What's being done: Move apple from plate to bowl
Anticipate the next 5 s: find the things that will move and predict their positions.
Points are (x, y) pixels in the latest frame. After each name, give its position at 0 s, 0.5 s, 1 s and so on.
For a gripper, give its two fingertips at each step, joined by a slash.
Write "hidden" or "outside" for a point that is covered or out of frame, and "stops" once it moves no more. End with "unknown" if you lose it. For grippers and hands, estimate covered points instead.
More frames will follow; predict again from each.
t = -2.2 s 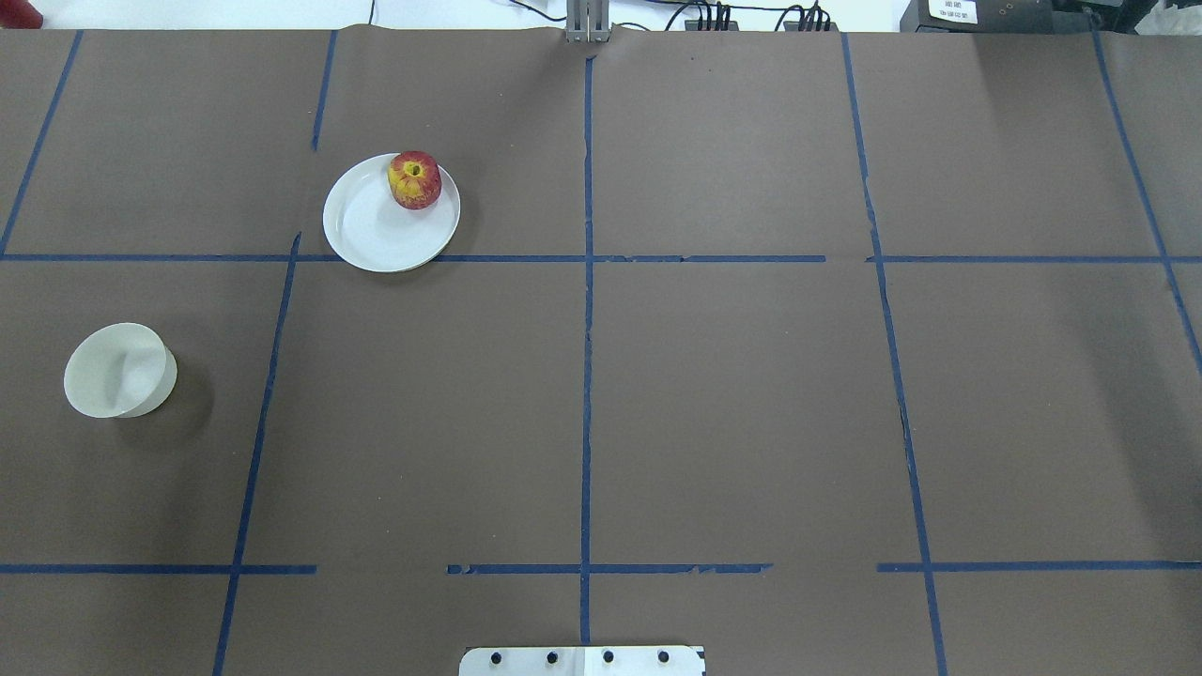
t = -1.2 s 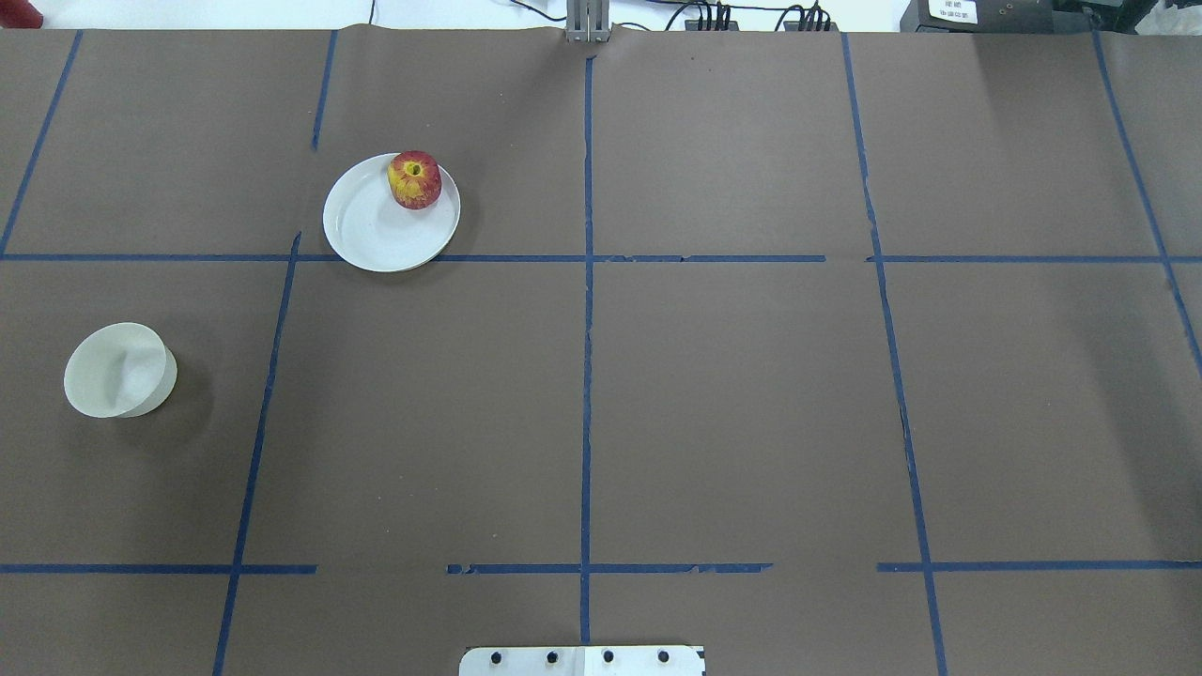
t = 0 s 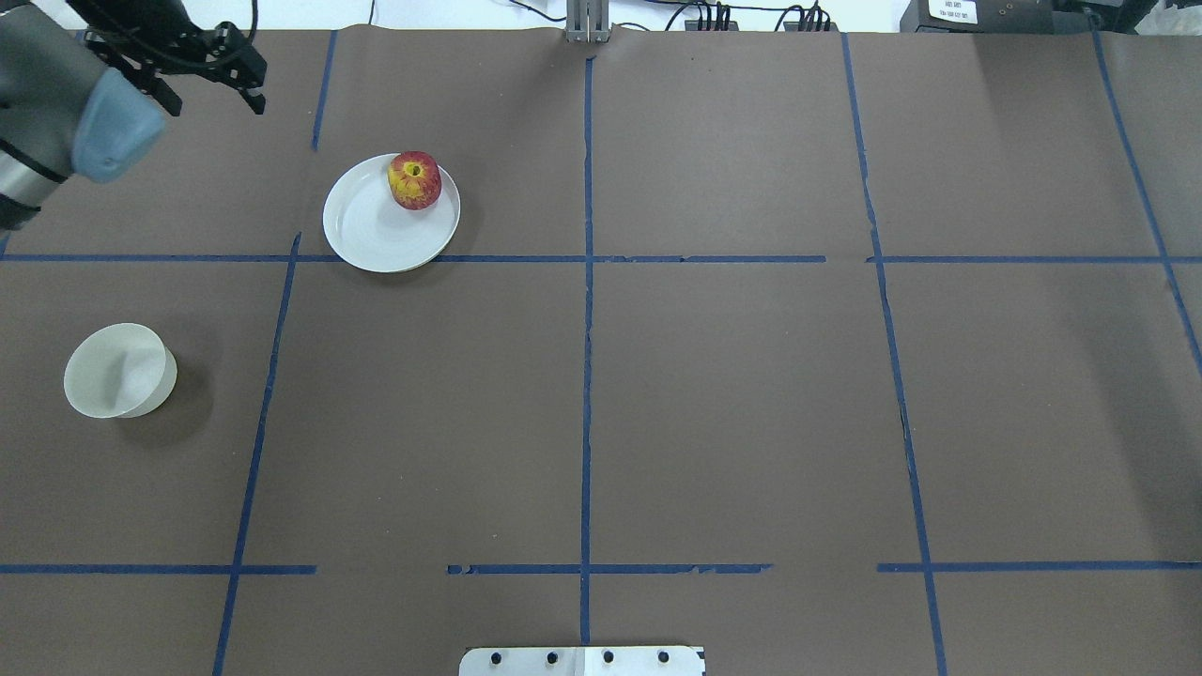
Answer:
red and yellow apple: (415, 180) (415, 180) (415, 180) (415, 180) (415, 180) (413, 178) (361, 196) (277, 228) (174, 280) (112, 337) (103, 361)
robot's left gripper: (225, 114)/(301, 112) (325, 145)/(393, 138) (369, 169)/(434, 161) (383, 183)/(446, 175) (387, 194)/(449, 188) (392, 193)/(438, 189) (375, 169)/(423, 163) (281, 212)/(333, 206) (153, 293)/(210, 287) (79, 347)/(136, 341) (88, 376)/(145, 370)

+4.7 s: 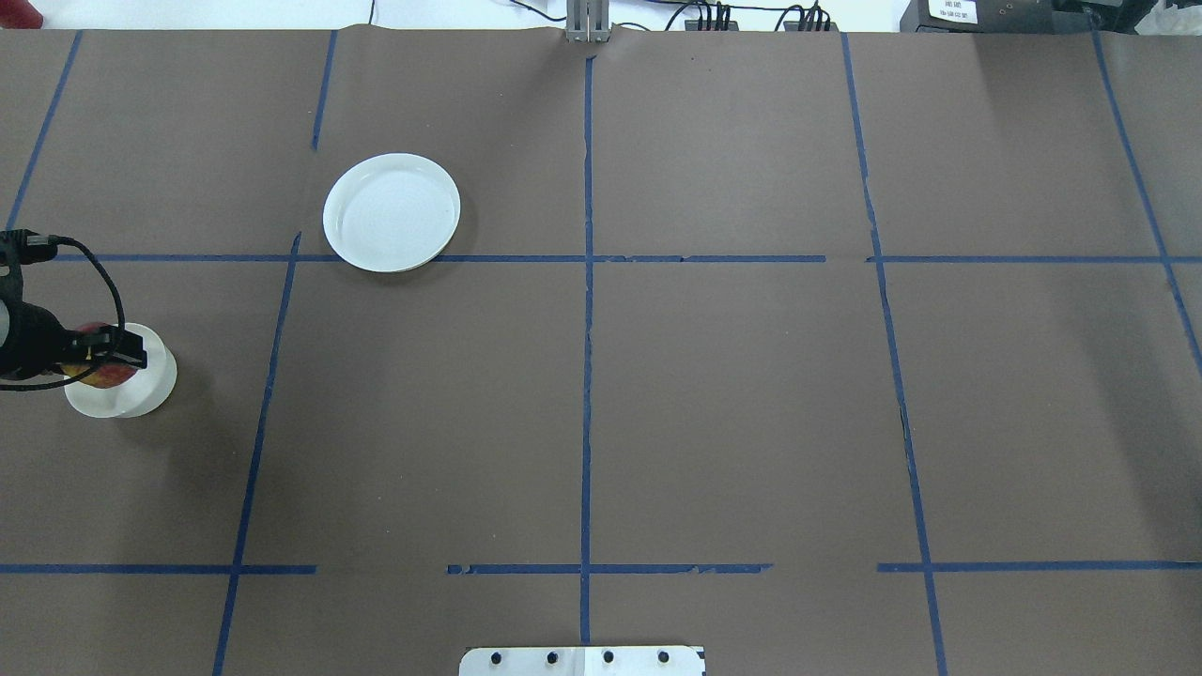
red and yellow apple: (101, 357) (104, 365) (113, 372) (128, 376) stops
robot's left gripper: (85, 367)/(142, 360) (88, 378)/(144, 373) (78, 377)/(149, 373) (39, 338)/(113, 339) outside/(24, 234) outside outside outside outside outside outside

